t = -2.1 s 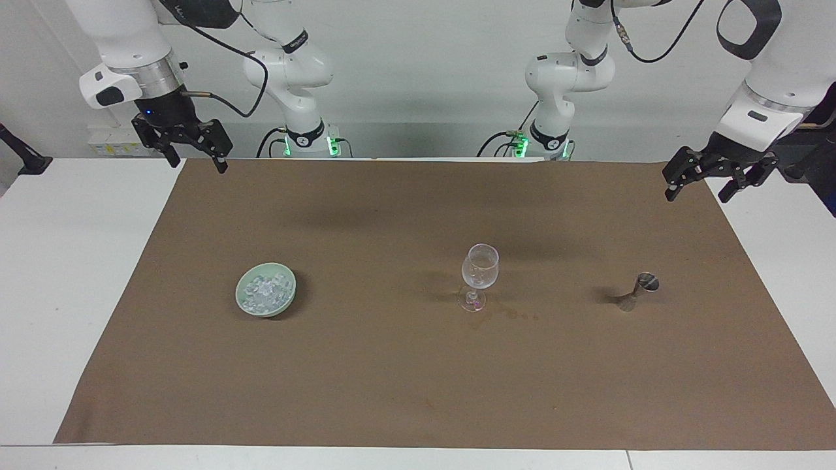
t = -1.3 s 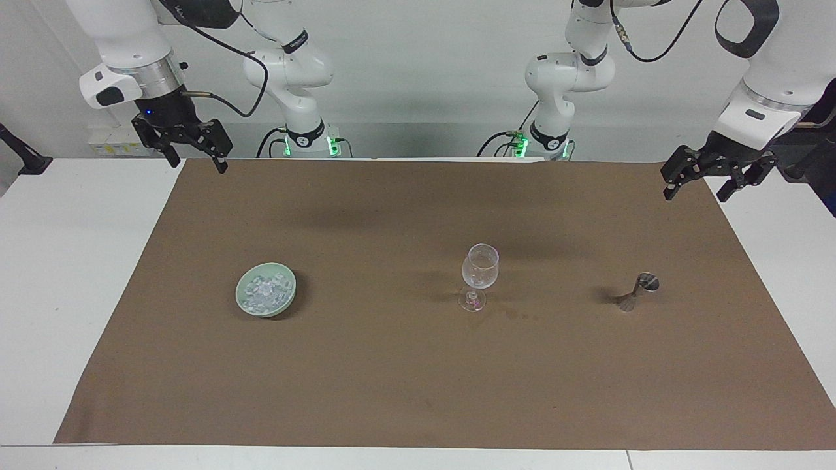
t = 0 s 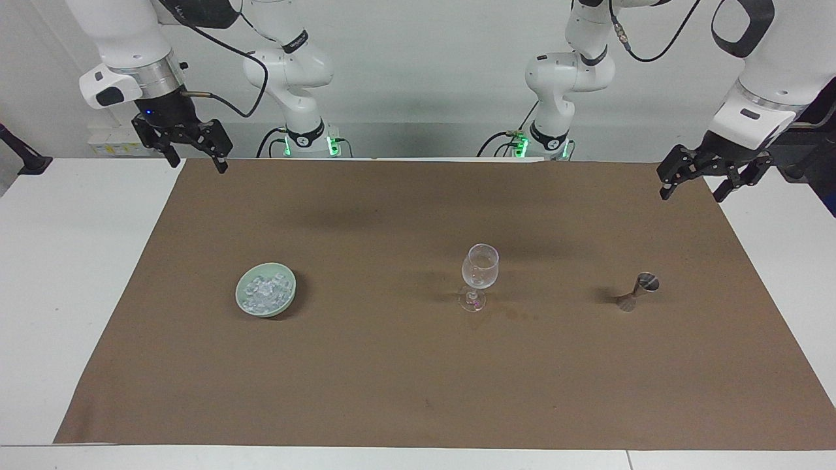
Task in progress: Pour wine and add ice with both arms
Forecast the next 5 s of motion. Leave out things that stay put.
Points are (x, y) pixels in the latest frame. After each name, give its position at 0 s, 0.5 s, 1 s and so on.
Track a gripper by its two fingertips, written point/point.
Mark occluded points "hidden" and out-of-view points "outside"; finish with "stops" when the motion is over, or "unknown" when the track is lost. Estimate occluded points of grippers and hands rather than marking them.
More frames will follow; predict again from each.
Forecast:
robot's left gripper: (666, 196)/(715, 198) (679, 191)/(728, 199) (699, 198)/(739, 222) (693, 229)/(718, 264) (678, 251)/(697, 287) (658, 268)/(675, 303) (641, 276)/(656, 311) (635, 279)/(647, 308) (633, 281)/(644, 306) stops

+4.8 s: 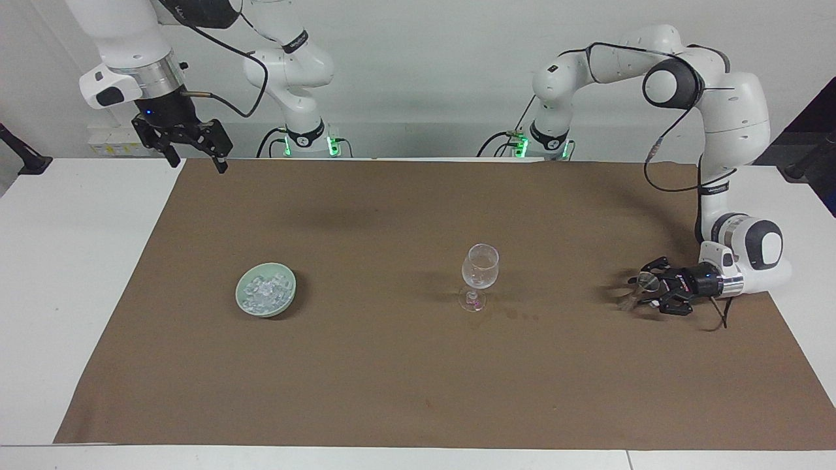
metal jigger: (637, 291) (637, 291) (637, 291) (637, 291) (636, 288) (618, 278) (578, 267) (553, 261) (548, 252) (537, 249) (524, 251)
robot's left gripper: (631, 282)/(640, 302) (632, 283)/(639, 300) (631, 285)/(638, 299) (632, 287)/(637, 297) (631, 286)/(636, 295) (617, 274)/(621, 284) (567, 263)/(568, 272) (544, 259)/(545, 269) (543, 249)/(545, 259) (533, 248)/(535, 258) (519, 249)/(521, 259)

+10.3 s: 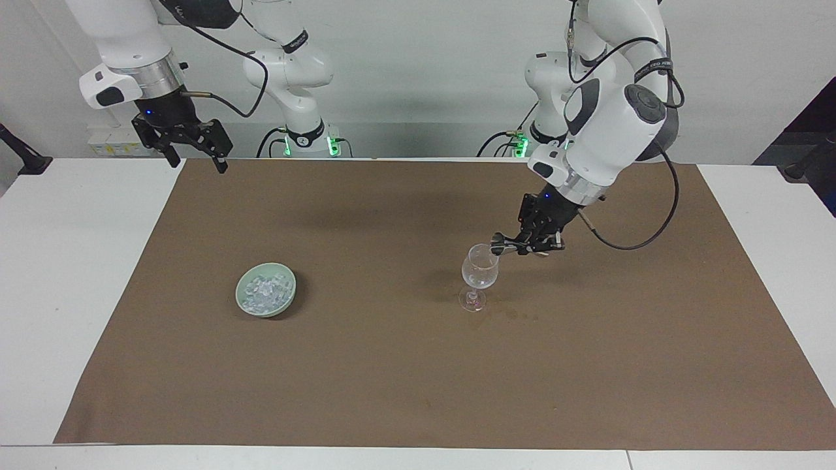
metal jigger: (519, 245) (515, 243) (515, 241) (516, 240) (515, 239) (515, 240) (515, 242) (547, 249) (585, 256) (624, 259) (643, 258)
robot's left gripper: (518, 245)/(522, 253) (514, 242)/(518, 250) (516, 238)/(520, 246) (515, 238)/(520, 246) (515, 236)/(520, 244) (516, 238)/(521, 245) (516, 240)/(520, 248) (523, 240)/(528, 248) (588, 253)/(593, 261) (621, 262)/(624, 271) (638, 257)/(641, 265)

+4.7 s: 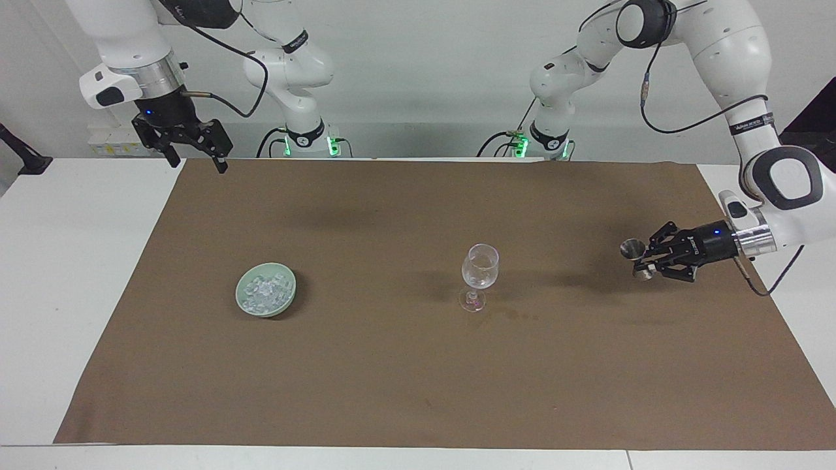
metal jigger: (639, 259) (647, 257) (657, 257) (648, 262) stops
robot's left gripper: (633, 260)/(635, 268) (640, 256)/(643, 264) (650, 256)/(654, 263) (643, 262)/(646, 269) (641, 262)/(645, 270) (641, 262)/(645, 270) (640, 256)/(650, 276) (653, 251)/(667, 277) (701, 229)/(718, 256) (684, 202)/(703, 235) (629, 212)/(665, 235)
robot's right gripper: (178, 164)/(222, 170) (178, 164)/(222, 170) (178, 164)/(222, 170) (178, 164)/(222, 170) (178, 164)/(222, 170) (178, 164)/(222, 170) (177, 168)/(221, 173) (187, 202)/(231, 206) (213, 241)/(256, 239) (229, 269)/(270, 263) (242, 286)/(281, 279)

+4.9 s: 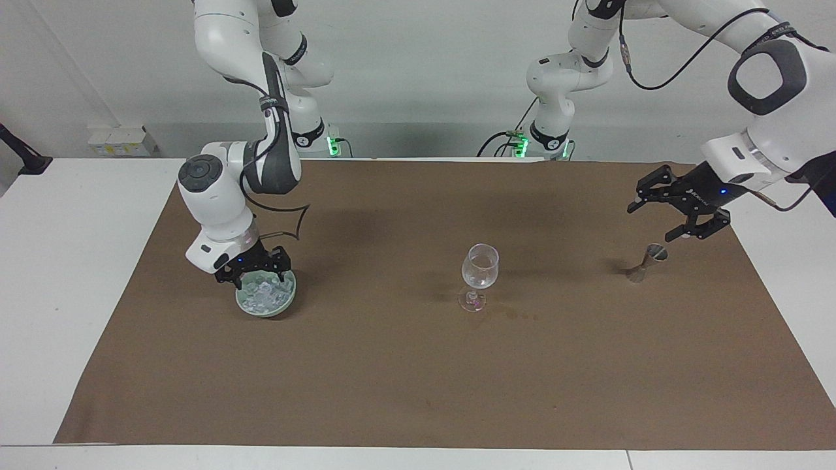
clear ice cube: (268, 287) (268, 287) (268, 287) (268, 287) (268, 287) (263, 282) (260, 264) (308, 245) (380, 230) (431, 232) (464, 238)
robot's left gripper: (633, 211)/(667, 237) (637, 194)/(682, 197) (646, 167)/(692, 164) (644, 168)/(690, 163) (646, 184)/(692, 181) (648, 184)/(697, 184) stops
robot's right gripper: (242, 286)/(281, 279) (250, 290)/(286, 283) (256, 291)/(281, 286) (260, 291)/(278, 288) (263, 291)/(275, 288) (257, 288)/(270, 285) (251, 267)/(265, 265) (305, 248)/(320, 248) (376, 232)/(390, 233) (428, 233)/(442, 233) (464, 243)/(478, 243)

